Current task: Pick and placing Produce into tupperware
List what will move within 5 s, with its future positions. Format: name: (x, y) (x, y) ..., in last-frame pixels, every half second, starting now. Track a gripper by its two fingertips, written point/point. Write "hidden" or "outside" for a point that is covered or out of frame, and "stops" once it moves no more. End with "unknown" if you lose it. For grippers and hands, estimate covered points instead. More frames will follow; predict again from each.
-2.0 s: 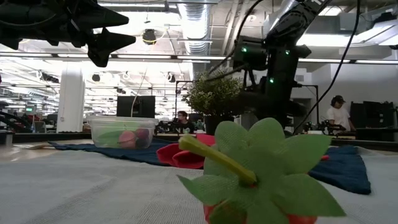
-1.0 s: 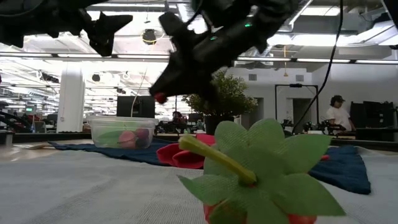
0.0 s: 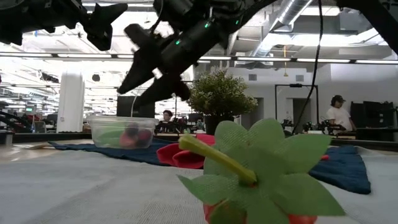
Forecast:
large toy strawberry: (260, 185) (260, 185) (260, 185) (260, 185) (260, 185) (259, 185) (259, 185) (259, 185) (260, 185) (259, 185) (284, 187)
robot's left gripper: (127, 5)/outside (122, 9)/outside (118, 38)/(97, 13) (97, 41)/outside (104, 54)/outside (173, 61)/(87, 10) (205, 74)/(128, 27) (213, 133)/(120, 102) (231, 115)/(130, 68) (248, 75)/outside (258, 124)/(145, 74)
robot's right gripper: (119, 90)/(135, 103) (181, 39)/(193, 46) outside outside outside outside outside outside outside outside outside/(331, 5)

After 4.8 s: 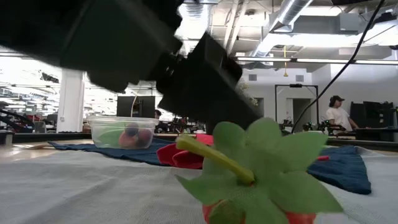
large toy strawberry: (258, 185) (324, 191) (374, 196) (364, 198) (364, 198) (364, 198) (369, 196) stops
robot's left gripper: (254, 122)/(152, 76) (274, 171)/(161, 154) (269, 168)/(221, 161) (225, 178)/(225, 178) outside (246, 223)/outside (362, 94)/outside (279, 113)/outside (154, 149)/(59, 28) (185, 186)/outside (182, 151)/outside
robot's right gripper: outside/(331, 1) outside/(330, 6) outside/(330, 8) outside/(330, 7) outside/(329, 13) outside/(330, 8) (315, 29)/(331, 37) (324, 23)/(338, 34) (324, 23)/(338, 35) (332, 21)/(347, 36) (323, 43)/(343, 61)

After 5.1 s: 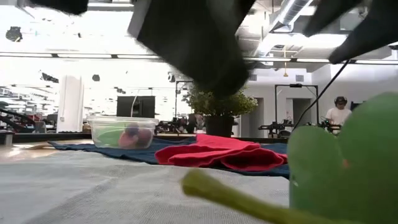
large toy strawberry: (370, 196) (370, 196) (370, 196) (370, 196) (376, 200) (382, 205) (347, 153) (312, 102) (277, 50) (199, 71) (162, 160)
robot's left gripper: (209, 95)/outside outside (222, 38)/outside (276, 97)/outside outside (339, 217)/outside outside (318, 88)/(318, 88) outside outside outside
robot's right gripper: (306, 39)/(330, 62) (199, 3)/(229, 43) (163, 20)/(180, 49) (156, 48)/(173, 71) (163, 59)/(176, 79) (167, 65)/(179, 83) (168, 65)/(179, 83) (168, 65)/(179, 83) (168, 65)/(179, 83) (167, 62)/(176, 80) (167, 63)/(176, 80)

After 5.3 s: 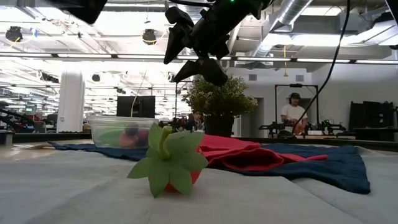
robot's left gripper: (83, 2)/(83, 2) (90, 73)/(77, 71) (89, 75)/(69, 74) (114, 16)/(101, 11) (117, 19)/(106, 12) (122, 24)/(115, 17) (121, 35)/(114, 30) (110, 29)/(100, 22) (109, 27)/(100, 17) (108, 22)/(98, 11) (108, 22)/(98, 11)
robot's right gripper: (167, 62)/(176, 80) (167, 62)/(176, 80) (167, 62)/(176, 80) (167, 62)/(176, 80) (167, 62)/(176, 80) (157, 72)/(173, 83) (204, 103)/(216, 103) (211, 47)/(225, 70) (197, 78)/(217, 107) (173, 134)/(196, 138) (170, 136)/(185, 136)

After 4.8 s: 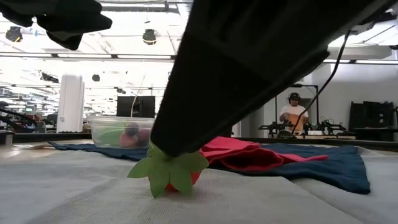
large toy strawberry: (172, 163) (172, 163) (144, 166) (154, 116) (146, 88) (128, 98) (132, 115) (137, 123) (143, 128) stops
robot's left gripper: (108, 22)/(98, 10) (108, 22)/(98, 11) (107, 22)/(96, 10) (107, 21)/(96, 10) (90, 10)/outside outside outside outside outside outside (146, 5)/outside
robot's right gripper: (172, 135)/(188, 136) (158, 136)/(174, 136) (164, 139)/(167, 139) (176, 106)/(176, 106) (153, 73)/(153, 73) (127, 81)/(127, 81) (138, 111)/(138, 111) (136, 115)/(143, 114) (128, 4)/(134, 17) outside outside

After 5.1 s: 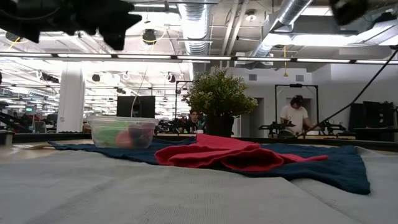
robot's left gripper: (142, 12)/(136, 3) (108, 16)/(97, 8) (110, 24)/(101, 17) (109, 33)/(101, 27) (99, 35)/(92, 28) (103, 51)/(97, 46) (104, 58)/(98, 54) stops
robot's right gripper: outside outside (370, 24)/(345, 40) (348, 33)/(327, 44) (346, 20)/(329, 30) (328, 44)/(316, 53) (325, 50)/(314, 58) stops

